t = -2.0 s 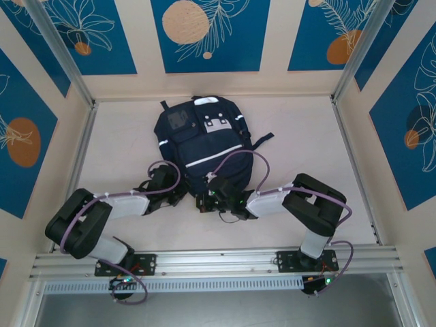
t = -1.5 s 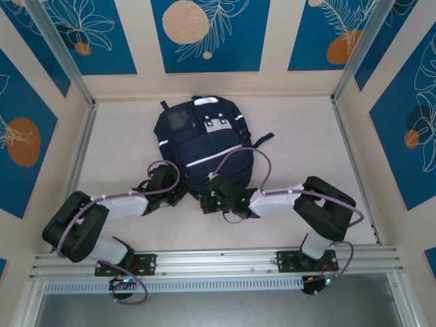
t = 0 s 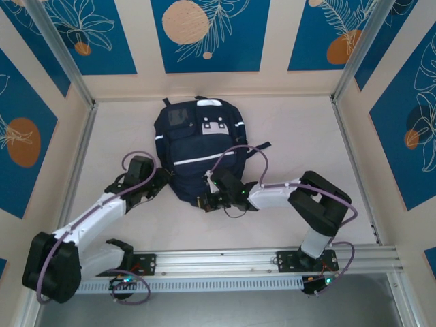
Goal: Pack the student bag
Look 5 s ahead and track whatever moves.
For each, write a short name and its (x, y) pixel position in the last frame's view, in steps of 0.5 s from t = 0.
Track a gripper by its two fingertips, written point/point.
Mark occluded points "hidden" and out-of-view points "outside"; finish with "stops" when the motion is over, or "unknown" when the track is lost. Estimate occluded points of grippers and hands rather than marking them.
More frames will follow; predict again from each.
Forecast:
robot's left gripper: (161, 183)/(167, 176) (172, 200)/(178, 193) (176, 195)/(179, 192) (177, 193)/(177, 193) (176, 193)/(176, 193) (175, 193)/(175, 193) (171, 192)/(172, 191) (173, 199)/(180, 190) (178, 204)/(184, 198) (178, 198)/(178, 198) (168, 197)/(168, 197)
robot's right gripper: (200, 203)/(201, 203) (194, 202)/(194, 202) (192, 202)/(192, 202) (195, 202)/(195, 202) (201, 203)/(201, 203) (205, 203)/(206, 203) (209, 203)/(210, 203) (202, 202)/(202, 202) stops

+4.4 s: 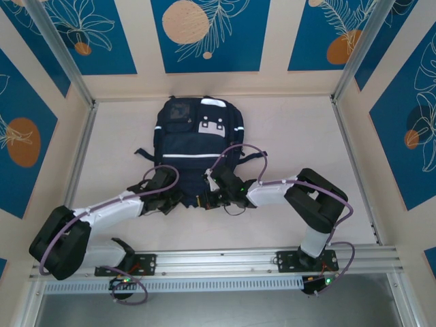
robot's left gripper: (179, 198)/(179, 198) (170, 197)/(170, 197) (154, 188)/(154, 188) (169, 205)/(179, 194) (169, 205)/(178, 196) (173, 194)/(173, 194) (162, 194)/(162, 194) (157, 194)/(157, 194) (152, 195)/(152, 195) (150, 203)/(159, 189) (177, 206)/(185, 194)

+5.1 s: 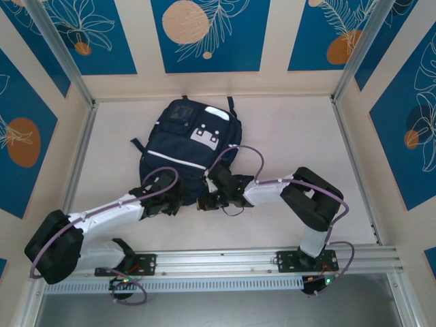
robot's left gripper: (180, 204)/(186, 194) (185, 195)/(188, 190) (187, 194)/(189, 190) (183, 190)/(183, 190) (181, 191)/(181, 191) (181, 191)/(181, 191) (181, 191)/(181, 191) (177, 192)/(177, 192) (174, 194)/(174, 194) (173, 195)/(173, 195) (178, 196)/(178, 196)
robot's right gripper: (199, 205)/(199, 205) (199, 205)/(199, 205) (199, 207)/(199, 207) (206, 209)/(206, 209) (203, 207)/(213, 202) (194, 202)/(202, 197) (194, 203)/(195, 203) (200, 199)/(201, 199) (205, 196)/(205, 196) (216, 187)/(216, 187) (219, 179)/(227, 180)

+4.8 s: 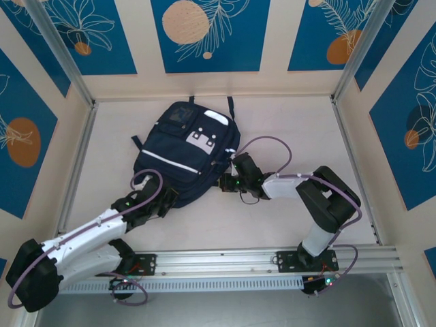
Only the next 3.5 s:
navy backpack with white trim: (187, 153) (194, 155) (206, 158) stops
robot's left gripper: (174, 195)/(174, 195) (202, 195)/(202, 195) (229, 207)/(238, 203) (201, 175)/(223, 178) (133, 165)/(159, 168) (125, 158)/(149, 160) (129, 154)/(153, 155) (132, 154)/(155, 156)
robot's right gripper: (221, 182)/(222, 182) (230, 167)/(242, 168) (251, 158)/(270, 160) (254, 156)/(277, 156) (268, 159)/(292, 157) (282, 154)/(305, 156) (276, 149)/(298, 149) (277, 149)/(300, 149)

